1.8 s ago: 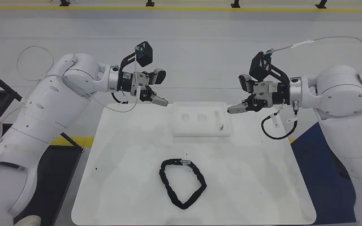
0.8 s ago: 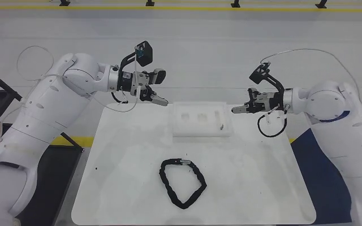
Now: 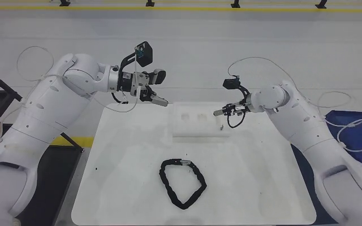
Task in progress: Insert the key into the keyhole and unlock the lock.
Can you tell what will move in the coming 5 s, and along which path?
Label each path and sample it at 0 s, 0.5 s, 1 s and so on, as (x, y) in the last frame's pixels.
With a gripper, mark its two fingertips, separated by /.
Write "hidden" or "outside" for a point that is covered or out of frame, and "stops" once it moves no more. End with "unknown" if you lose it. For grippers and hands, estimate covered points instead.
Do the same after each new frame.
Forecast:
small silver key: (222, 127) (222, 127) (222, 127) (222, 127) (222, 127) (221, 127) (221, 127) (220, 121) (214, 115) (207, 113) (210, 112)
robot's right gripper: (213, 115)/(235, 111) (212, 122)/(235, 117) (212, 122)/(235, 118) (206, 126)/(231, 122) (210, 131)/(228, 128) (216, 129)/(225, 128) (220, 130)/(220, 130) (221, 125)/(222, 125) (215, 118)/(216, 118) (206, 115)/(206, 114) (211, 114)/(211, 114)

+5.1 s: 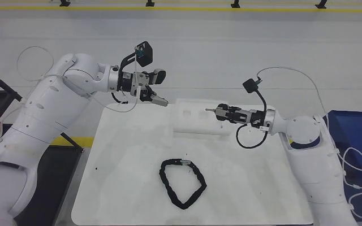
robot's left gripper: (165, 75)/(167, 105) (165, 75)/(167, 105) (167, 81)/(170, 110) (170, 114)/(173, 139) (173, 132)/(172, 160) (173, 135)/(172, 163) (178, 145)/(173, 175) (181, 149)/(174, 178) (184, 150)/(176, 179) (185, 162)/(184, 166) (192, 157)/(192, 158)

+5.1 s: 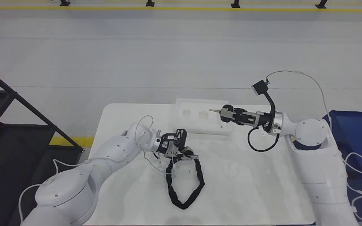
small silver key: (217, 111) (210, 126) (209, 129) (209, 129) (210, 128) (200, 182) (203, 186) (203, 186) (203, 186) hidden hidden
black chain lock: (185, 181) (184, 175) (184, 173) (184, 173) (184, 173) (181, 166) (176, 163) (168, 153) (159, 143) stops
robot's left gripper: (193, 156)/(193, 157) (192, 150)/(192, 151) (192, 150)/(191, 151) (192, 150)/(191, 151) (192, 150)/(192, 151) (187, 142)/(187, 143) (179, 140)/(179, 141) (169, 133)/(169, 134) (161, 128)/(161, 129) (158, 128)/(158, 129) (158, 128)/(158, 129)
robot's right gripper: (219, 113)/(219, 113) (210, 130)/(210, 130) (210, 131)/(210, 131) (210, 131)/(210, 131) (211, 129)/(211, 129) (219, 129)/(219, 129) (219, 141)/(219, 141) (206, 162)/(206, 162) (202, 177)/(202, 176) (203, 178)/(203, 178) (199, 194)/(199, 193)

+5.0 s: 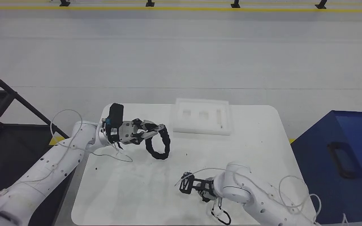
small silver key: hidden hidden (195, 179) (210, 144) (218, 128) (221, 120) (221, 121) (221, 123) stops
robot's right gripper: (199, 194)/(199, 193) (199, 193)/(200, 190) (195, 180)/(195, 180) (209, 142)/(209, 142) (221, 123)/(221, 123) (222, 118)/(222, 118) (221, 118)/(221, 118) (222, 119)/(222, 119) (223, 120)/(223, 120) (224, 123)/(224, 123) (224, 123)/(224, 123)

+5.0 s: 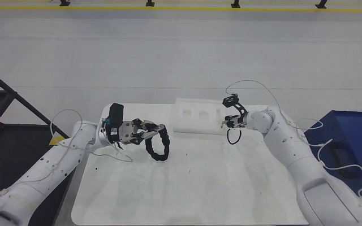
small silver key: (222, 124) (222, 124) (222, 124) (221, 123) (220, 122) (218, 120) (214, 124) (207, 133) (205, 137) (207, 137) (199, 139)
black chain lock: (157, 142) (157, 142) (157, 142) (157, 142) (157, 142) (157, 142) (157, 142) (157, 142) (161, 143) (172, 145) (180, 146)
robot's left gripper: (158, 128)/(158, 129) (158, 128)/(158, 129) (158, 128)/(158, 129) (158, 128)/(158, 129) (158, 128)/(158, 129) (158, 128)/(158, 129) (158, 128)/(158, 129) (158, 128)/(158, 129) (158, 128)/(158, 129) (171, 132)/(172, 134) (184, 136)/(184, 138)
robot's right gripper: (224, 123)/(224, 123) (215, 123)/(226, 119) (214, 124)/(225, 122) (219, 124)/(222, 123) (221, 121)/(221, 121) (218, 117)/(219, 117) (214, 122)/(214, 122) (207, 136)/(207, 136) (206, 137)/(206, 137) (212, 136)/(212, 136) (201, 138)/(201, 138)

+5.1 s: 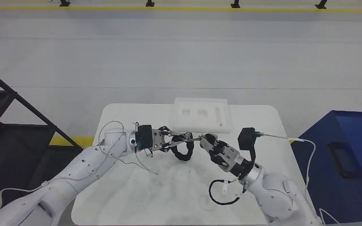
black chain lock: (182, 146) (182, 146) (183, 147) (183, 147) (182, 147) (180, 149) (179, 150) (175, 150) (173, 151) (174, 153) (174, 155)
robot's right gripper: (199, 139)/(199, 139) (195, 140)/(196, 140) (196, 139)/(197, 139) (197, 138)/(197, 138) (196, 138)/(197, 138) (195, 138)/(195, 138) (192, 140)/(195, 137) (190, 170)/(203, 136) (191, 172)/(203, 135) (199, 169)/(207, 127) (197, 164)/(202, 125)

